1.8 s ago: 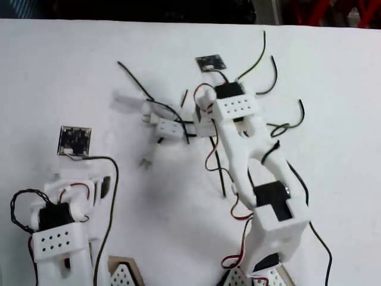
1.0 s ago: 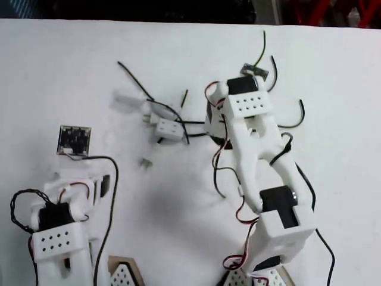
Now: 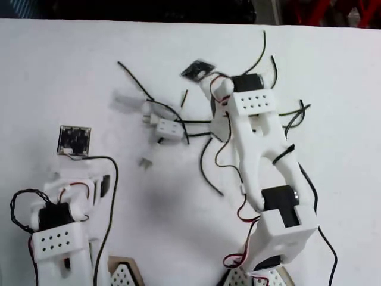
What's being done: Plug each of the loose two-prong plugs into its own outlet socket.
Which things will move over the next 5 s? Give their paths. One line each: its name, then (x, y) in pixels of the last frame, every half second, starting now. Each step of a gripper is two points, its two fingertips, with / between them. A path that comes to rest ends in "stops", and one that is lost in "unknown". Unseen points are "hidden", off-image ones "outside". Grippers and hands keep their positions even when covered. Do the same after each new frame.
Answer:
white two-prong plug with curved black cord: (217, 128) (217, 128) (228, 144) (242, 165) (240, 171) (239, 172) (239, 172) (240, 178) (241, 180) (241, 182) (239, 176)
right gripper: (218, 129)/(235, 115) (207, 131)/(225, 116) (219, 146)/(233, 130) (237, 163)/(245, 148) (247, 167)/(257, 151) (235, 169)/(245, 154) (234, 175)/(241, 162) (236, 181)/(241, 171) (237, 184)/(242, 174) (237, 186)/(242, 176) (235, 180)/(241, 170)

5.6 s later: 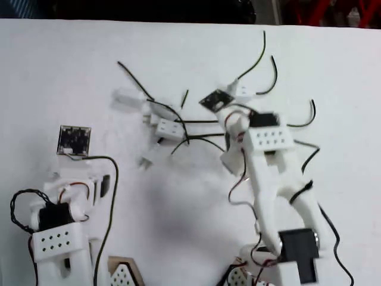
white two-prong plug with curved black cord: (235, 163) (217, 170) (221, 165) (202, 170) (183, 174) (187, 169) (206, 159) (254, 141) (263, 141) stops
left gripper: (76, 186)/(83, 186) (76, 186)/(83, 186) (76, 186)/(83, 186) (97, 166)/(116, 166) (117, 145)/(148, 146) (123, 138)/(159, 142) (119, 139)/(155, 148) (119, 142)/(152, 162) (141, 122)/(160, 146) (152, 116)/(165, 139) (156, 119)/(164, 140)
right gripper: (231, 166)/(239, 158) (214, 173)/(221, 166) (218, 169)/(226, 161) (197, 170)/(206, 164) (177, 172)/(185, 167) (179, 165)/(189, 162) (197, 153)/(208, 151) (244, 130)/(258, 132) (252, 127)/(267, 130) stops

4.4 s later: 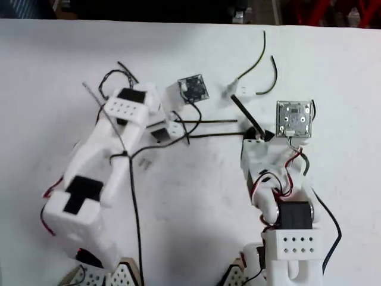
white socket with straight black cord: (171, 130) (171, 130) (174, 137) (175, 140) (175, 138) (175, 131) (175, 131) (170, 131) (170, 149) (180, 160) (182, 162)
white two-prong plug with straight black cord: (151, 155) (151, 155) (151, 155) hidden hidden (151, 155) (151, 155) (151, 155) (153, 165) (160, 181) (166, 186)
left gripper: (151, 116)/(165, 139) (156, 117)/(164, 138) (158, 126)/(164, 145) (160, 133)/(171, 156) (159, 131)/(174, 154) (156, 118)/(171, 138) (163, 117)/(172, 138) (167, 120)/(171, 138) (168, 135)/(172, 156) (181, 142)/(190, 164) (181, 142)/(195, 164)

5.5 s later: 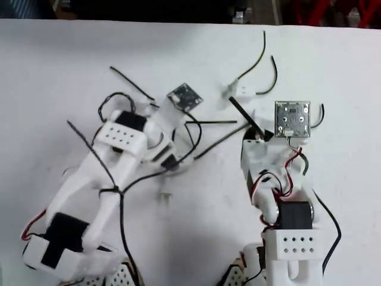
white two-prong plug with curved black cord: (263, 141) (263, 141) (263, 141) (247, 150) (221, 165) (203, 167) (194, 163) (193, 162) (192, 162) (195, 155) (219, 129)
white socket with straight black cord: (180, 165) (177, 160) (196, 164) (194, 165) (194, 165) (207, 155) (206, 156) (204, 158) (203, 159) (205, 153) (228, 123)
left gripper: (155, 146)/(173, 167) (163, 150)/(173, 167) (182, 157)/(193, 175) (148, 162)/(166, 180) (94, 173)/(118, 184) (82, 186)/(103, 192) (82, 189)/(102, 195) stops
right gripper: (252, 127)/(267, 130) (252, 127)/(267, 130) (252, 127)/(267, 130) (235, 138)/(249, 139) (207, 156)/(220, 154) (191, 163)/(203, 158) (187, 164)/(197, 157) (186, 165)/(196, 157) (186, 165)/(196, 157) (189, 158)/(199, 150) (212, 129)/(222, 124)

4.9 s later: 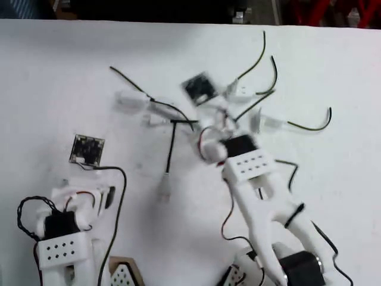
white two-prong plug with curved black cord: (213, 137) (243, 97) (242, 101) (242, 104) stops
white socket with straight black cord: (222, 131) (254, 89) (252, 99) (250, 105) stops
white socket with curved black cord: (133, 100) (133, 100) (133, 100) (133, 100) (133, 100) (133, 100) (148, 112) (149, 156) (155, 164) (154, 168) (154, 168)
right gripper: (207, 139)/(217, 132) (233, 92)/(245, 91) (235, 99)/(249, 97) (219, 109)/(239, 104) (182, 122)/(199, 111) (179, 125)/(190, 119) (171, 136)/(177, 132) (167, 172)/(172, 167) (165, 175)/(170, 170) (156, 181)/(161, 176) (156, 187)/(162, 181)

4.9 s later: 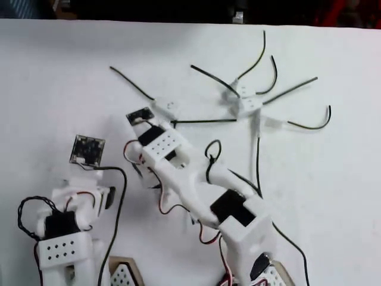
white socket with curved black cord: (154, 168) hidden hidden hidden hidden hidden hidden (155, 160) stops
white two-prong plug with straight black cord: (166, 187) (167, 187) (168, 188) (168, 188) (168, 188) (168, 188) (168, 188) (183, 200) (182, 213) (182, 222) (182, 222)
right gripper: (156, 187)/(162, 181) (157, 189)/(165, 183) (158, 190)/(167, 184) (159, 191)/(168, 185) (158, 191)/(167, 184) (157, 191)/(166, 184) (155, 197)/(167, 188) (171, 201)/(182, 188) (194, 182)/(212, 173) (204, 177)/(225, 168) (194, 191)/(213, 179)

